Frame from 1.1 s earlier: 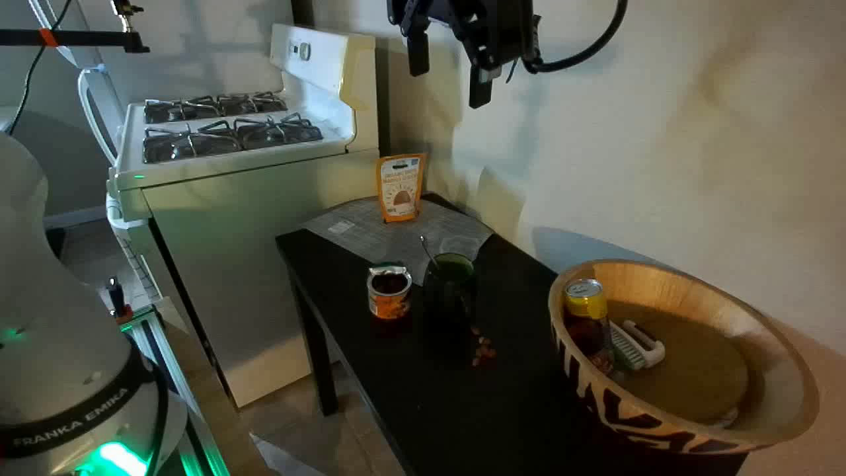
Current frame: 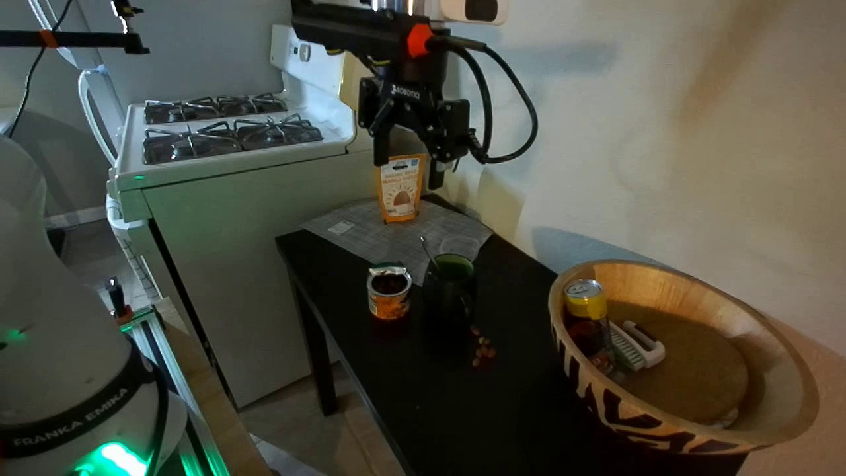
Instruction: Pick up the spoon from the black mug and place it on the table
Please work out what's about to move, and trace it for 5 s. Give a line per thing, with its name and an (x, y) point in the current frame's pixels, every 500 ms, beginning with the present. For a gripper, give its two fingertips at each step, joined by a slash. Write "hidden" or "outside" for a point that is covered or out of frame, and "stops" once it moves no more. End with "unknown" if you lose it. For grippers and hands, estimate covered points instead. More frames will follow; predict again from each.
metal spoon: (442, 274) (442, 274) (442, 274) (442, 274) (442, 274) (442, 274) (442, 274) (443, 275) (445, 267) (456, 258) (456, 235)
gripper: (437, 189)/(386, 168) (462, 210)/(412, 202) (444, 210)/(398, 206) (436, 222)/(398, 221) (443, 239)/(410, 238) (441, 246)/(414, 246) (438, 250)/(420, 250) (435, 252)/(426, 252) (436, 239)/(432, 240) (453, 229)/(449, 229) (452, 209)/(448, 208)

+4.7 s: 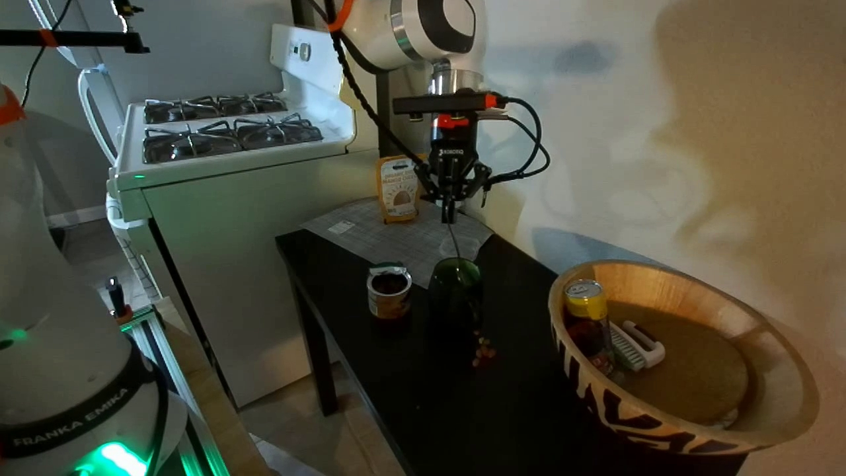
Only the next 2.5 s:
metal spoon: (459, 253) (454, 219) (444, 215) (437, 220) (438, 241) (456, 263)
gripper: (453, 223)/(449, 222) (449, 187)/(445, 187) (419, 157)/(415, 158) (423, 196)/(420, 198) (421, 215)/(418, 217) (429, 216)/(413, 224)

